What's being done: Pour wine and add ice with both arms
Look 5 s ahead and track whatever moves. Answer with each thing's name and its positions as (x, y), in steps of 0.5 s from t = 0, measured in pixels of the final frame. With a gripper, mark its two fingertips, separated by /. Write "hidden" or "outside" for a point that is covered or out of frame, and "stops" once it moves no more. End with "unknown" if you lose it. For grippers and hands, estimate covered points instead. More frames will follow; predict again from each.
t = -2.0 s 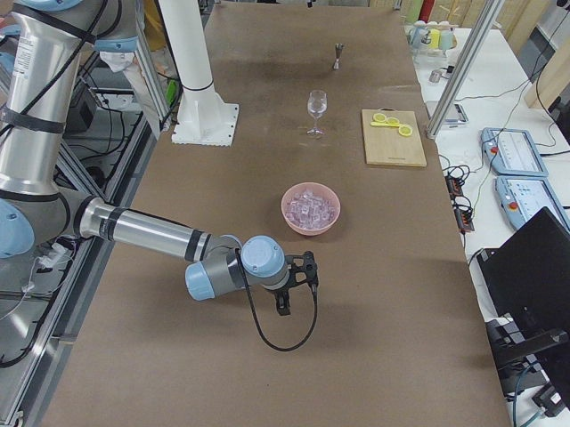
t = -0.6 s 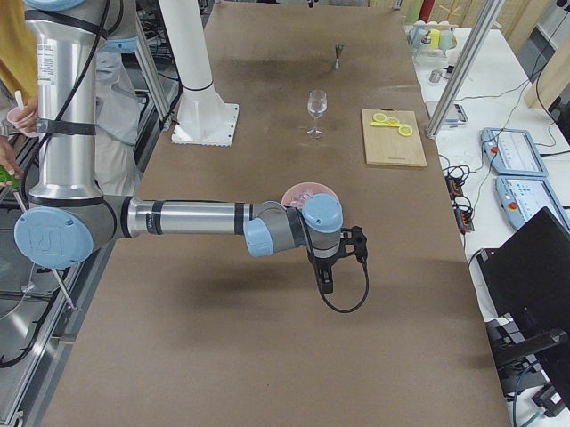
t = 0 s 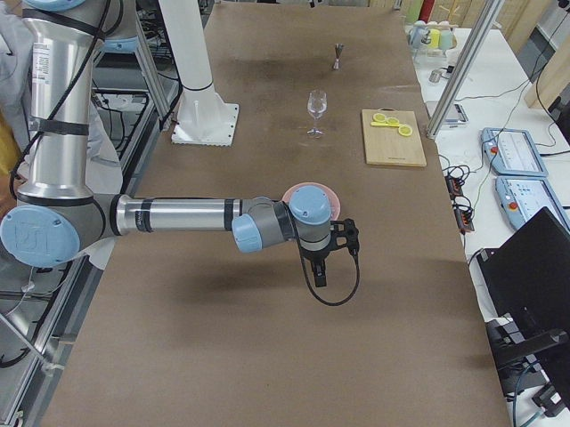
robot's left gripper: (322, 9)/(315, 14) (335, 22)/(326, 27) (336, 36)/(325, 41) (337, 48)/(325, 54) (338, 51)/(326, 57) (339, 53)/(328, 59) (337, 57)/(327, 63) (341, 58)/(330, 64) (343, 58)/(332, 65) (342, 61)/(334, 67) (339, 65)/(336, 67)
robot's right gripper: (316, 251)/(320, 280) (316, 243)/(319, 272) (316, 241)/(320, 269) (316, 239)/(321, 267) (317, 237)/(321, 265) (316, 236)/(321, 264) stops

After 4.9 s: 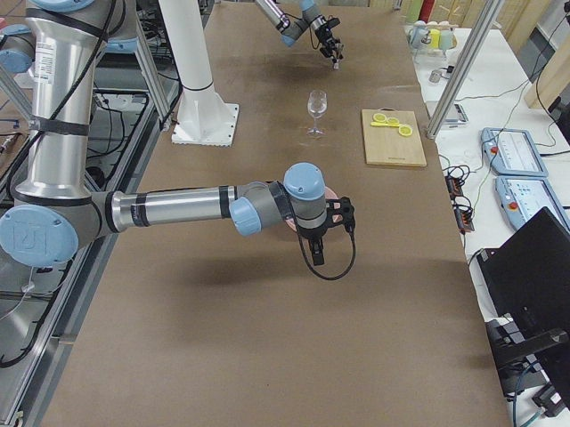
steel jigger: (338, 56) (339, 55) (340, 54) (343, 59) (347, 66) (345, 72) (342, 79) (337, 82) stops
robot's left gripper: (340, 64)/(335, 67) (338, 65)/(336, 67) (341, 63)/(338, 64) (347, 62)/(345, 63) (350, 73)/(347, 75) (349, 82)/(346, 83) (345, 87)/(341, 89) (339, 89)/(334, 91) (335, 90)/(331, 93) (337, 91)/(333, 94) (342, 87)/(338, 91)
robot's right gripper: (314, 233)/(319, 261) (312, 231)/(317, 259) (312, 230)/(316, 258) (312, 228)/(317, 256) (315, 224)/(321, 251) (315, 224)/(320, 252) (318, 221)/(320, 249) (319, 219)/(320, 247) stops

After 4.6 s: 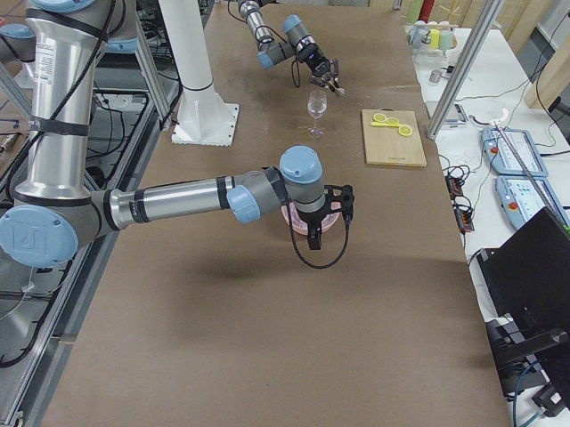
steel jigger: (333, 85) (335, 83) (337, 81) (339, 80) (339, 81) (339, 80) (339, 78) (340, 74) (340, 69) (340, 60) (343, 57)
robot's left gripper: (338, 90)/(334, 94) (343, 86)/(340, 90) (345, 84)/(342, 88) (345, 84)/(343, 87) (344, 84)/(341, 88) (344, 83)/(341, 87) (345, 81)/(343, 85) (345, 79)/(343, 82) (346, 72)/(344, 76) (348, 62)/(345, 66) (346, 57)/(344, 61)
robot's right gripper: (319, 217)/(318, 245) (319, 216)/(318, 244) (319, 215)/(318, 243) (319, 216)/(318, 244) (319, 216)/(318, 244) (320, 216)/(317, 244) (320, 215)/(317, 243) (321, 212)/(318, 240) (321, 208)/(318, 236) stops

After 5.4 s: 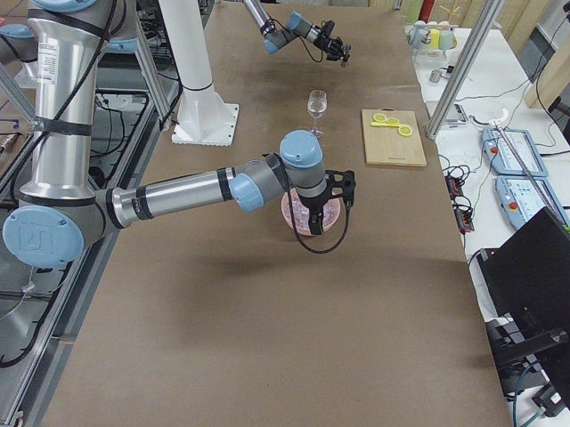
robot's left gripper: (348, 61)/(347, 64) (350, 60)/(350, 62) (351, 57)/(351, 59) (351, 57)/(350, 60) (348, 51)/(347, 59) (340, 45)/(338, 52) (329, 40)/(327, 45) (333, 21)/(331, 26) (337, 6)/(333, 14) stops
robot's right gripper: (322, 203)/(320, 231) (321, 200)/(321, 228) (322, 197)/(323, 224) (324, 196)/(325, 223) (325, 197)/(326, 224) (326, 198)/(327, 224) (328, 199)/(329, 225) (331, 195)/(333, 220) (323, 192)/(327, 216) (308, 202)/(311, 224) (305, 198)/(308, 219)

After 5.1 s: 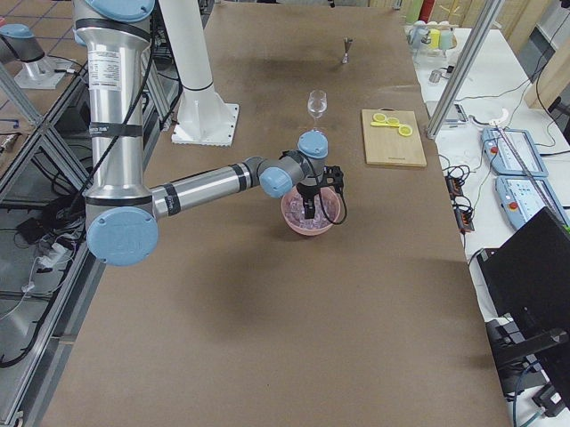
clear ice cube: (308, 214) (308, 214) (309, 208) (313, 181) (321, 125) (323, 97) (321, 88) (319, 92) (318, 102) (317, 109) (317, 109)
robot's right gripper: (304, 198)/(308, 219) (302, 201)/(305, 218) (302, 206)/(304, 212) (315, 182)/(316, 189) (329, 120)/(330, 126) (321, 87)/(321, 93) (321, 83)/(320, 88) (320, 81)/(319, 90) (323, 86)/(321, 104) (336, 136)/(340, 156) (338, 191)/(346, 214)

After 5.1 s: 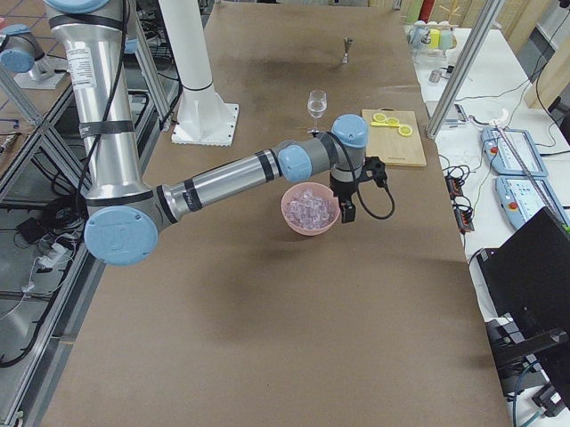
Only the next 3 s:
robot's left gripper: (337, 2)/(335, 8) (326, 5)/(324, 11) stops
robot's right gripper: (336, 200)/(344, 224) (309, 258)/(317, 288) (295, 284)/(301, 317) (294, 287)/(299, 320) (295, 288)/(301, 321) (296, 283)/(302, 315) (297, 282)/(304, 315)

